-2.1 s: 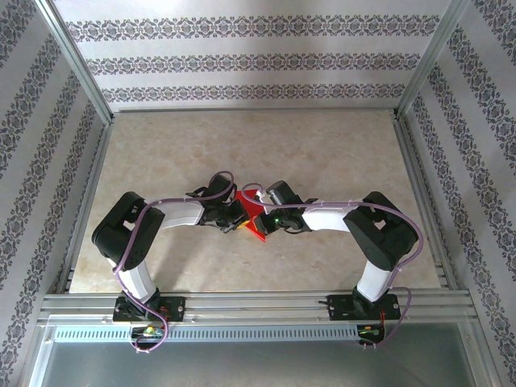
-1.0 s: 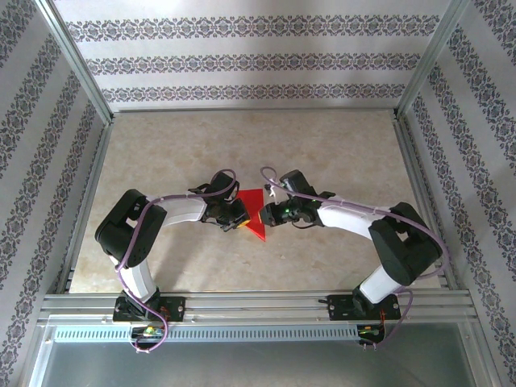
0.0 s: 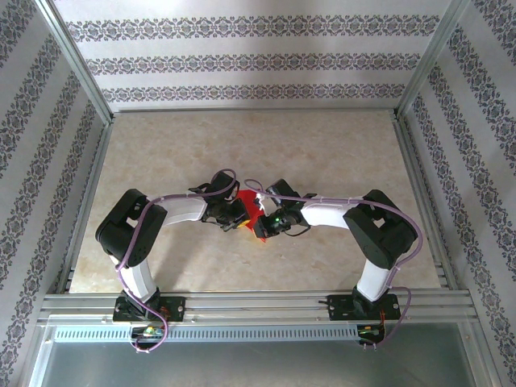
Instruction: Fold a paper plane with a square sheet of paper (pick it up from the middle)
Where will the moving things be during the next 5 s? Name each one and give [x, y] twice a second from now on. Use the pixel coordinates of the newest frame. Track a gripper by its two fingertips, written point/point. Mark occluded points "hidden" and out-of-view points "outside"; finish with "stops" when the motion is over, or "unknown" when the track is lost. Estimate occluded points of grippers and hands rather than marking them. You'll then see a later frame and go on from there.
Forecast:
robot's left gripper: [246, 223]/[248, 221] [246, 223]/[247, 222] [246, 223]/[247, 221] [246, 223]/[247, 221] [246, 222]/[248, 221] [251, 212]/[254, 211] [253, 224]/[255, 224] [252, 225]/[254, 224] [243, 215]/[245, 215] [224, 201]/[226, 200] [233, 205]/[237, 203]
robot's right gripper: [255, 234]/[256, 234] [255, 235]/[256, 235] [260, 239]/[260, 239] [261, 241]/[262, 241] [259, 238]/[260, 238] [259, 238]/[260, 238] [260, 238]/[260, 238] [260, 238]/[260, 238] [261, 236]/[262, 236] [262, 236]/[262, 236] [255, 219]/[258, 219]

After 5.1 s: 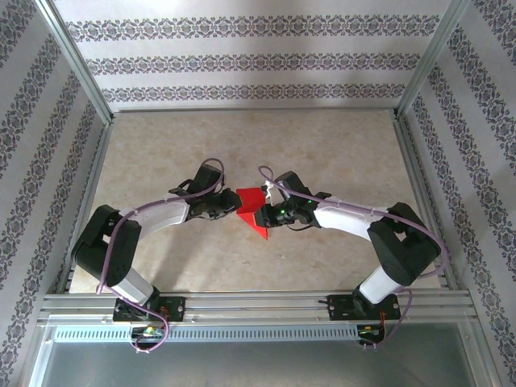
robot's left gripper: [237, 207]/[241, 205] [250, 221]/[251, 220] [249, 219]/[250, 219] [250, 215]/[253, 214] [235, 212]/[240, 209] [235, 217]/[243, 211] [237, 218]/[246, 211] [241, 216]/[247, 211] [241, 217]/[246, 212] [242, 216]/[246, 213] [245, 212]/[247, 210]
robot's right gripper: [255, 221]/[258, 220] [258, 227]/[259, 227] [262, 234]/[264, 234] [270, 230]/[273, 230] [260, 213]/[264, 213] stops

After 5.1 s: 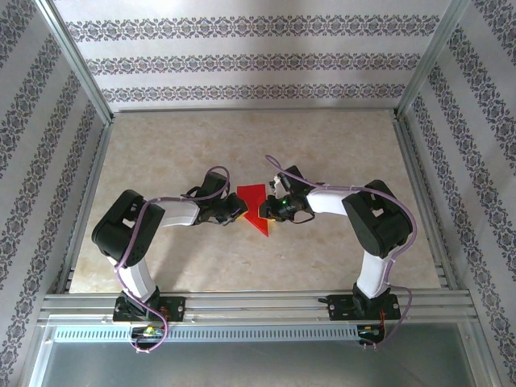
red folded paper: [254, 205] [254, 198] stops
robot's left gripper: [245, 212]/[247, 210] [246, 206]/[247, 205] [248, 197]/[249, 196] [248, 197]/[249, 196] [248, 197]/[249, 196] [248, 198]/[249, 196] [245, 198]/[249, 193] [232, 194]/[239, 187] [242, 206]/[247, 202] [247, 207]/[251, 202] [248, 206]/[252, 202]
robot's right gripper: [260, 215]/[265, 217] [270, 191]/[281, 190] [260, 214]/[269, 206] [261, 213]/[269, 206] [264, 211]/[268, 208] [265, 212]/[270, 208] [267, 210]/[269, 209] [266, 212]/[267, 211] stops

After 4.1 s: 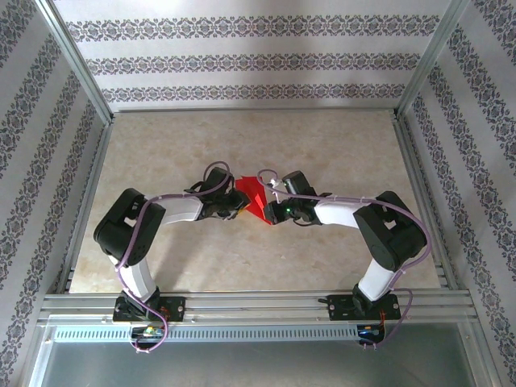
robot's left gripper: [244, 208]/[249, 204] [247, 207]/[251, 202] [248, 206]/[252, 202] [248, 206]/[252, 202] [250, 203]/[254, 198] [253, 202]/[259, 197] [252, 204]/[259, 198] [252, 204]/[260, 198] [252, 204]/[260, 198] [252, 202]/[261, 196] [255, 192]/[260, 189]

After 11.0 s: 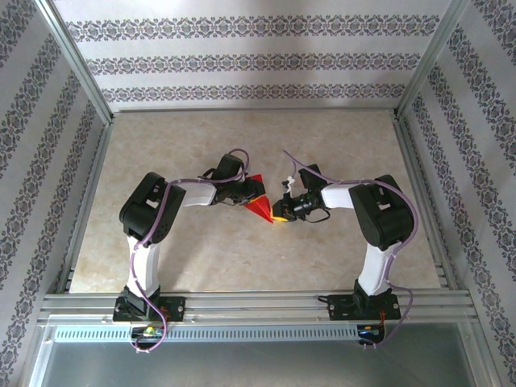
robot's left gripper: [260, 196]/[264, 193] [259, 196]/[264, 193] [260, 196]/[264, 193] [260, 196]/[264, 193] [260, 196]/[264, 193] [260, 196]/[264, 193] [260, 196]/[264, 193] [263, 187]/[267, 185] [263, 202]/[265, 201] stops

